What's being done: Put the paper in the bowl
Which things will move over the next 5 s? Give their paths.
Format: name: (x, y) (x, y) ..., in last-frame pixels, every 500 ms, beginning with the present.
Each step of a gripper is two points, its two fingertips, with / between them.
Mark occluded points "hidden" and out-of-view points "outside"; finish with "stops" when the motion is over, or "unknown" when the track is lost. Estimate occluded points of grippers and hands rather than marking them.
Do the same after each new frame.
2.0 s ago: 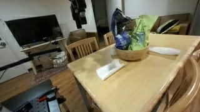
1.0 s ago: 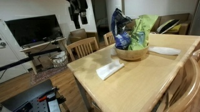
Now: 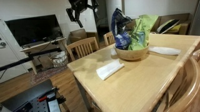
gripper: (97, 19)/(82, 27) (96, 24)/(82, 32) (94, 30)/(80, 37) (93, 30)/(79, 37) (90, 32)/(77, 38) (93, 40)/(82, 45) (97, 45)/(88, 49) (94, 47)/(85, 51) (102, 49)/(92, 53) (108, 53)/(98, 57) (110, 59)/(100, 63)

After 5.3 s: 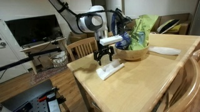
white paper towel: (110, 69) (110, 69) (110, 69) (110, 69) (110, 69) (110, 69) (110, 69) (111, 68) (112, 67) (113, 66) (113, 63)
gripper: (110, 61)/(101, 65) (111, 63)/(101, 67) (112, 64)/(104, 69) (112, 64)/(103, 69) (111, 67)/(103, 71) (113, 69)/(105, 74) (114, 68)/(107, 74) (114, 69)/(111, 71) (113, 70)/(113, 70) (114, 68)/(114, 69) (114, 64)/(114, 64)

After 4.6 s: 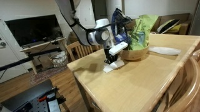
white paper towel: (113, 66) (113, 63) (114, 63) (115, 63) (112, 68) (111, 70) (111, 69) (112, 70) stops
gripper: (114, 67)/(114, 67) (114, 64)/(114, 64) (115, 65)/(114, 65) (116, 65)/(116, 65) (116, 67)/(111, 70) (117, 65)/(108, 70) (115, 69)/(108, 74) (117, 69)/(114, 74) (117, 68)/(116, 73) stops

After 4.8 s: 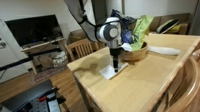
white paper towel: (113, 70) (113, 71) (113, 71) (114, 71) (115, 70) (115, 69) (114, 68) (114, 66) (113, 62) (111, 52) (117, 46)
gripper: (116, 66)/(116, 72) (115, 68)/(116, 74) (115, 68)/(116, 74) (116, 69)/(116, 73) (116, 71)/(116, 71) (115, 69)/(115, 69) (114, 66)/(114, 66) (114, 66)/(114, 67) (113, 61)/(113, 62) (111, 50)/(111, 51) (116, 43)/(116, 44)

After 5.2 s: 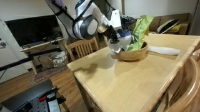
white paper towel: (119, 44) (114, 39) (111, 45) (112, 46) (114, 47) (118, 45) (117, 45) (118, 44) stops
gripper: (118, 41)/(118, 42) (113, 36)/(113, 37) (112, 45)/(112, 46) (112, 45)/(112, 46) (114, 46)/(115, 47) (119, 43)/(119, 44) (118, 43)/(118, 44) (118, 42)/(119, 47) (117, 40)/(119, 48) (118, 38)/(120, 46) (126, 25)/(128, 34)

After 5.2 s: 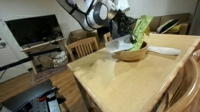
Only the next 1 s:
gripper: (128, 19)/(130, 28) (125, 5)/(128, 15) outside/(124, 6)

